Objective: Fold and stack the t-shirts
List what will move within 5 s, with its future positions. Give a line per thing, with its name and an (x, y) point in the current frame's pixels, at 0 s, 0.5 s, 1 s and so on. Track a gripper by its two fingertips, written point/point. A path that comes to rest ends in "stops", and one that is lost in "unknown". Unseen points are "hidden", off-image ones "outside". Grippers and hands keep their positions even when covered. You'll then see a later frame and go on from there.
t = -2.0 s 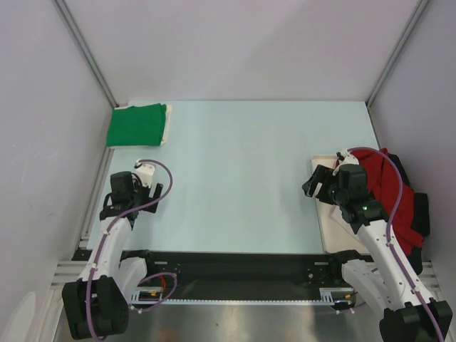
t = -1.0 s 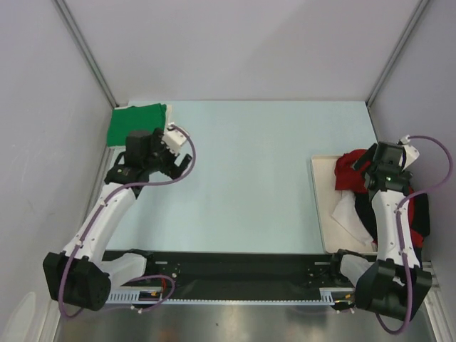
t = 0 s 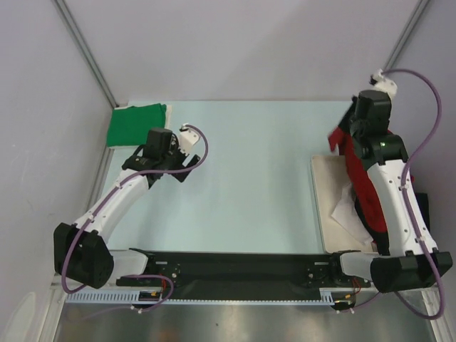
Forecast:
red t-shirt: (365, 171) (249, 137) (235, 194) (267, 170) (272, 172) (272, 172) (272, 172) (271, 167) (289, 194) (293, 195) (275, 171)
robot's left gripper: (168, 154)/(187, 170) (144, 149)/(166, 161) (154, 157)/(172, 168) (179, 166)/(194, 179) (200, 136)/(214, 147) (221, 151)/(231, 161) (224, 162)/(224, 162) (194, 129)/(199, 133) (231, 193)/(235, 208) (241, 173)/(245, 187) (229, 158)/(229, 158)
robot's right gripper: (349, 117)/(349, 117) (289, 99)/(289, 99) (229, 185)/(229, 185) (304, 127)/(304, 127) (312, 127)/(325, 131) (276, 190)/(290, 193) (274, 202)/(274, 202) (288, 155)/(288, 155) (325, 167)/(325, 167) (341, 170)/(341, 170) (345, 151)/(345, 151)

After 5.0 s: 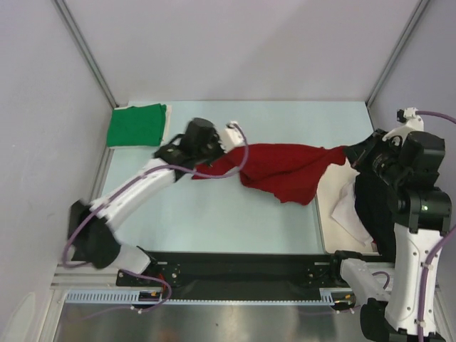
red t-shirt: (274, 169) (239, 194) (239, 178) (239, 178) (239, 178) (240, 176) (251, 166) (259, 173) (240, 179) (241, 119) (248, 109)
robot's left gripper: (219, 150)/(219, 150) (178, 152)/(178, 152) (192, 115)/(201, 127) (199, 174)/(205, 190) (193, 218)/(194, 236) (194, 224)/(194, 224) (154, 155)/(154, 155) (85, 134)/(85, 134) (126, 99)/(126, 99) (125, 43)/(125, 43) (144, 124)/(144, 124)
robot's right gripper: (346, 148)/(346, 148) (325, 154)/(325, 154) (301, 139)/(303, 140) (301, 168)/(313, 172) (303, 202)/(316, 206) (307, 208)/(307, 208) (344, 140)/(344, 140) (396, 126)/(396, 126) (336, 72)/(336, 72) (343, 22)/(343, 22) (314, 128)/(314, 128)

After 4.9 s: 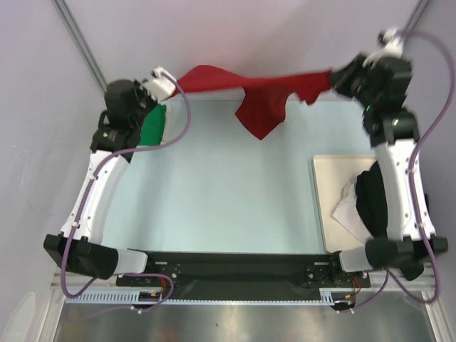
red t-shirt: (253, 91) (234, 158) (231, 171) (231, 175) (230, 179) (231, 183) (229, 173) (228, 167) (228, 166) (228, 166) (228, 176)
robot's left gripper: (138, 91)/(138, 91) (149, 177)/(149, 177) (144, 207)/(144, 207) (144, 207)/(144, 207) (140, 215)/(140, 215) (137, 215)/(137, 215) (147, 192)/(147, 192) (147, 180)/(147, 180) (139, 163)/(145, 168) (148, 199)/(153, 210) (152, 201)/(152, 201)
robot's right gripper: (330, 75)/(330, 75) (295, 196)/(295, 196) (273, 235)/(284, 236) (291, 225)/(299, 228) (297, 222)/(297, 222) (302, 221)/(302, 221) (295, 183)/(295, 183) (294, 169)/(294, 169) (299, 177)/(308, 178) (301, 196)/(311, 199) (305, 206)/(305, 206)

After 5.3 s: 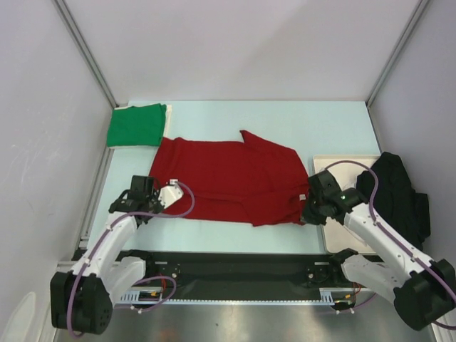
red t-shirt: (228, 181) (227, 201) (227, 201) (227, 201) (227, 201) (226, 200) (225, 209) (224, 214) stops
robot's left gripper: (147, 211)/(147, 211) (133, 218)/(142, 234) (136, 149)/(148, 154) (147, 154)/(160, 156) (155, 155)/(160, 155) (156, 154)/(156, 154) (149, 169)/(149, 169) (144, 199)/(149, 203) (143, 183)/(150, 190) (152, 194)/(156, 199) (153, 195)/(153, 195)
robot's right gripper: (301, 220)/(301, 220) (302, 231)/(317, 237) (295, 154)/(303, 156) (280, 154)/(290, 155) (276, 160)/(283, 160) (282, 155)/(282, 155) (287, 181)/(287, 181) (291, 209)/(300, 211) (286, 194)/(293, 196) (285, 208)/(285, 208) (295, 203)/(295, 203)

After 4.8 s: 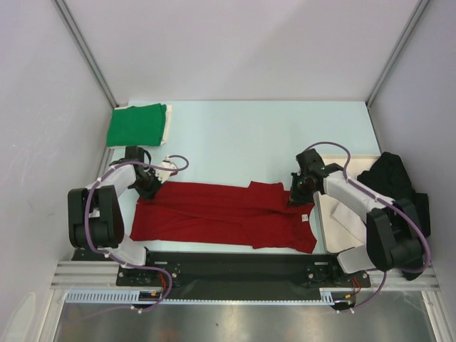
robot's left gripper: (154, 197)/(154, 197) (151, 194)/(154, 199) (143, 195)/(145, 203) (144, 198)/(145, 206) (146, 195)/(146, 195) (147, 168)/(147, 168) (144, 178)/(144, 178) (144, 196)/(144, 196) (144, 196)/(144, 196) (145, 168)/(154, 178) (154, 173)/(158, 178)
robot's right gripper: (289, 205)/(289, 205) (296, 205)/(296, 205) (294, 203)/(294, 203) (293, 200)/(293, 200) (294, 195)/(294, 195) (297, 169)/(297, 169) (298, 188)/(298, 188) (297, 213)/(304, 217) (296, 205)/(299, 206) (304, 195)/(312, 198) (307, 194)/(307, 194)

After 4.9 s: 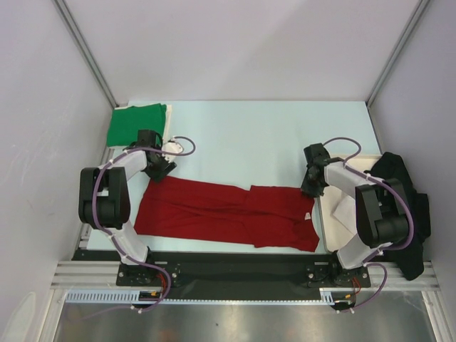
red t-shirt: (226, 214) (224, 200) (231, 185) (232, 185) (232, 185) (233, 184) (236, 180) (237, 179) (236, 180) (236, 180) (242, 181)
robot's left gripper: (152, 170)/(160, 179) (149, 181)/(149, 181) (173, 216)/(173, 216) (179, 228)/(179, 228) (172, 227)/(172, 227) (180, 228)/(180, 229) (208, 228)/(209, 235) (182, 216)/(188, 230) (185, 198)/(194, 214) (184, 203)/(193, 221) (211, 216)/(211, 233)
robot's right gripper: (306, 194)/(309, 195) (295, 165)/(295, 165) (262, 121)/(262, 121) (263, 111)/(271, 116) (288, 130)/(296, 135) (284, 129)/(284, 129) (267, 105)/(274, 113) (280, 112)/(294, 120) (259, 217)/(275, 219) (255, 244)/(255, 244) (275, 245)/(275, 245)

